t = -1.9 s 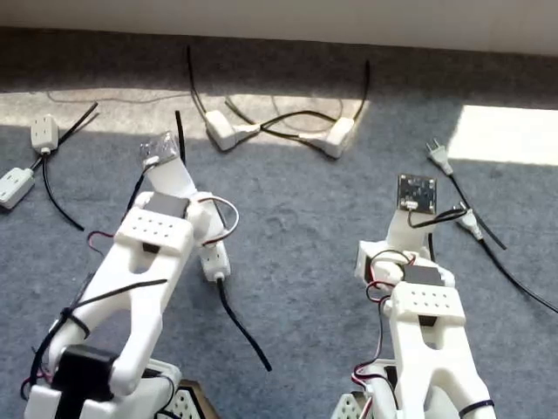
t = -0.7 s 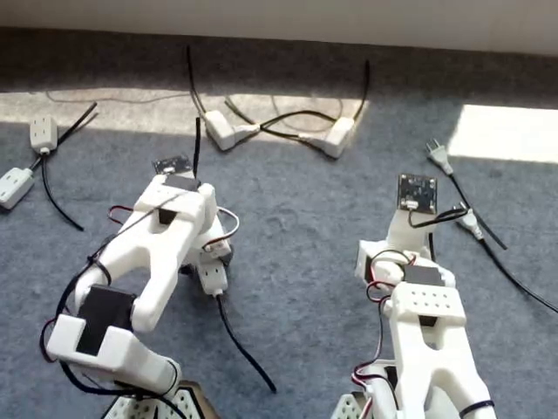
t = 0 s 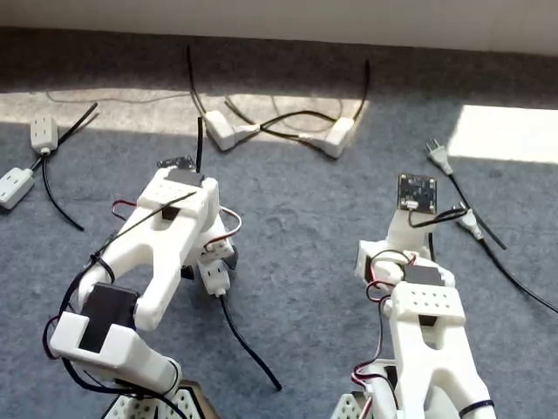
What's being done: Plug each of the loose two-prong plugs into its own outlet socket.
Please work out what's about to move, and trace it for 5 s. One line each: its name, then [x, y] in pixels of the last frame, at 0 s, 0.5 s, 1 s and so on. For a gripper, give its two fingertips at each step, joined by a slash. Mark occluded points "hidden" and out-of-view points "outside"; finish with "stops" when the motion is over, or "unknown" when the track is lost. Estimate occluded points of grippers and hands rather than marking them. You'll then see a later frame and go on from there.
white socket with inserted plug: [211, 265] [226, 193] [239, 115] [248, 97] [255, 100] stops
white outlet socket with black cord: [44, 134] [44, 134] [44, 134] [44, 134] [44, 134] [44, 134] [44, 134] [44, 134] [44, 133] [42, 133] [54, 125]
left gripper: [189, 278]/[233, 267] [206, 201]/[240, 195] [221, 118]/[248, 115] [221, 95]/[260, 87] [204, 97]/[255, 85] [128, 111]/[180, 97] [52, 125]/[104, 110] [23, 136]/[70, 123] [26, 145]/[63, 136] [28, 141]/[57, 131] [44, 130]/[72, 124]

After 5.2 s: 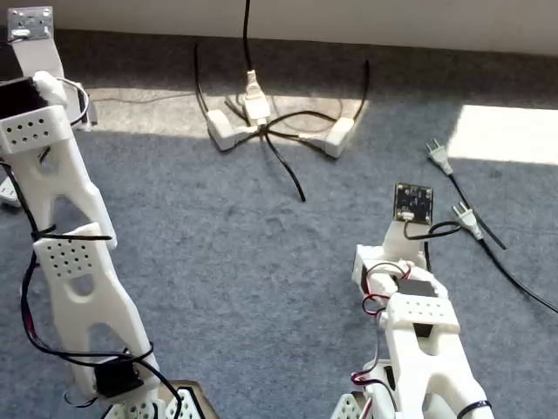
white outlet socket with black cord: [63, 120] [125, 153] [186, 211] [210, 235] stops
white two-prong plug with black cord: [440, 158] [440, 158] [440, 158] [440, 158] hidden hidden [440, 158] [440, 158] [432, 164] [411, 180] [394, 194]
left gripper: [54, 124]/[84, 120] [119, 157]/[148, 167] [172, 213]/[196, 227] [193, 239]/[213, 256] stops
right gripper: [398, 272]/[386, 271] [398, 272]/[386, 271] [402, 272]/[389, 269] [407, 270]/[394, 266] [436, 227]/[419, 222] [464, 170]/[441, 168] [449, 166]/[427, 174] [458, 163]/[440, 174] [450, 167]/[435, 177] [435, 169]/[420, 180] [420, 173]/[405, 186]

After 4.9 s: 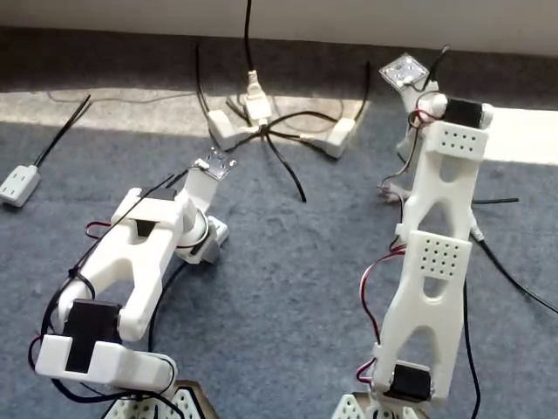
white outlet socket with black cord: [210, 235] [210, 235] [210, 235] [208, 234] [200, 230] [194, 228] [171, 222] [147, 217] [126, 214] stops
white two-prong plug with black cord: [394, 193] [392, 199] [391, 203] [382, 205] [366, 200] [367, 205] [312, 204] [257, 203] [217, 221] [213, 230] [213, 230]
white two-prong plug with black cord: [469, 222] [467, 227] [466, 232] [454, 257] stops
left gripper: [192, 242]/[212, 259] [192, 242]/[212, 259] [192, 242]/[212, 259] [190, 242]/[210, 258] [181, 241]/[205, 254] [173, 242]/[198, 253] [147, 238]/[175, 246] [121, 234]/[151, 238] [46, 239]/[78, 236] [68, 201]/[97, 194] [153, 211]/[185, 210]
right gripper: [423, 170]/[408, 182] [408, 186]/[394, 198] [399, 196]/[386, 208] [382, 198]/[369, 211] [343, 183]/[328, 195] [380, 203]/[368, 216] [325, 203]/[312, 216] [269, 203]/[256, 216] [231, 220]/[217, 234] [291, 157]/[270, 169] [403, 169]/[380, 180]

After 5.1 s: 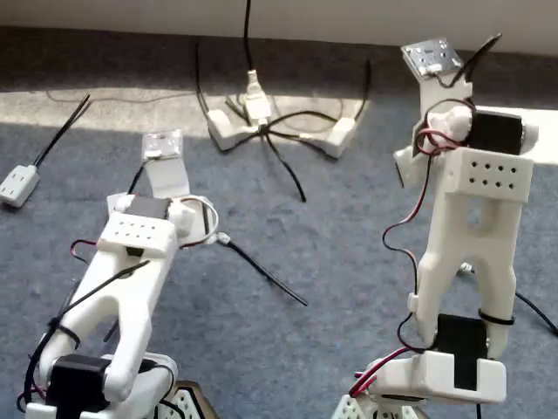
white outlet socket with black cord: [123, 214] [110, 207] [88, 196] [80, 199] [103, 205] [252, 226] [302, 246] [288, 239] [245, 213] stops
left gripper: [171, 216]/[204, 216] [95, 212]/[127, 203] [74, 209]/[104, 204] [71, 209]/[99, 208] [98, 212]/[124, 216] [247, 225]/[267, 240] [301, 234]/[320, 254] [290, 214]/[312, 233] [245, 177]/[267, 191] [226, 183]/[251, 189] [181, 232]/[210, 222]
right gripper: [427, 176]/[404, 187] [420, 203]/[397, 215] [411, 212]/[388, 224] [400, 211]/[376, 223] [404, 214]/[381, 225] [470, 231]/[449, 238] [508, 241]/[488, 245] [508, 242]/[488, 246] [507, 241]/[486, 245] [501, 242]/[481, 246] [495, 246]/[474, 251]

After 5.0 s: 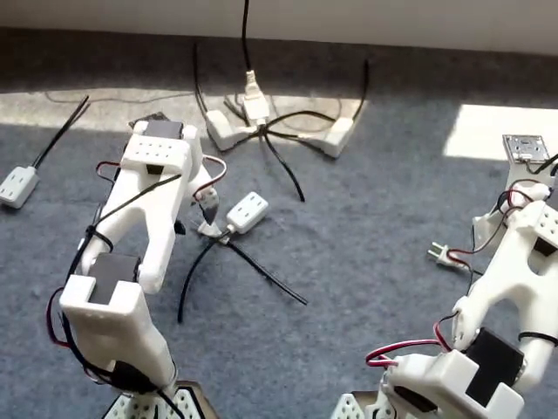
white two-prong plug with black cord: [213, 230] [213, 230] [214, 227] [210, 224] [206, 221] [202, 216] [198, 210] [195, 205] stops
left gripper: [181, 232]/[210, 222] [190, 236]/[214, 222] [203, 232]/[222, 220] [202, 233]/[219, 222] [201, 234]/[216, 224] [197, 226]/[211, 217] [190, 213]/[205, 204] [185, 203]/[200, 195] [184, 208]/[204, 199] [184, 212]/[208, 203] [183, 219]/[206, 209]
right gripper: [495, 246]/[474, 251] [493, 248]/[472, 252] [493, 248]/[473, 252] [494, 248]/[473, 253] [494, 249]/[473, 253] [492, 251]/[471, 255] [489, 255]/[468, 259] [485, 259]/[464, 262] [481, 260]/[460, 264] stops

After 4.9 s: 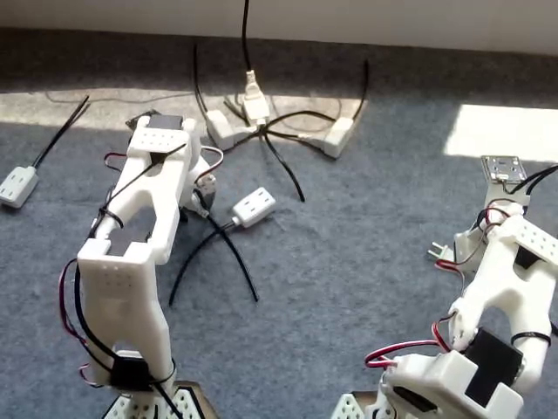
white two-prong plug with black cord: [196, 203] [190, 205] [172, 212] hidden hidden hidden hidden hidden [245, 196] [243, 190] [242, 186]
left gripper: [184, 220]/[207, 209] [180, 217]/[202, 209] [166, 219]/[180, 216] [175, 149]/[190, 149] [185, 79]/[200, 83] [244, 70]/[260, 77] [295, 54]/[316, 63] [261, 144]/[283, 152] [238, 189]/[263, 194] [235, 186]/[260, 187] [239, 190]/[263, 192]
right gripper: [477, 262]/[456, 266] [477, 262]/[456, 266] [477, 262]/[456, 266] [475, 261]/[454, 265] [473, 260]/[452, 264] [449, 234]/[427, 236] [438, 216]/[415, 215] [443, 208]/[420, 206] [448, 176]/[424, 174] [378, 172]/[350, 177] [311, 188]/[285, 200]

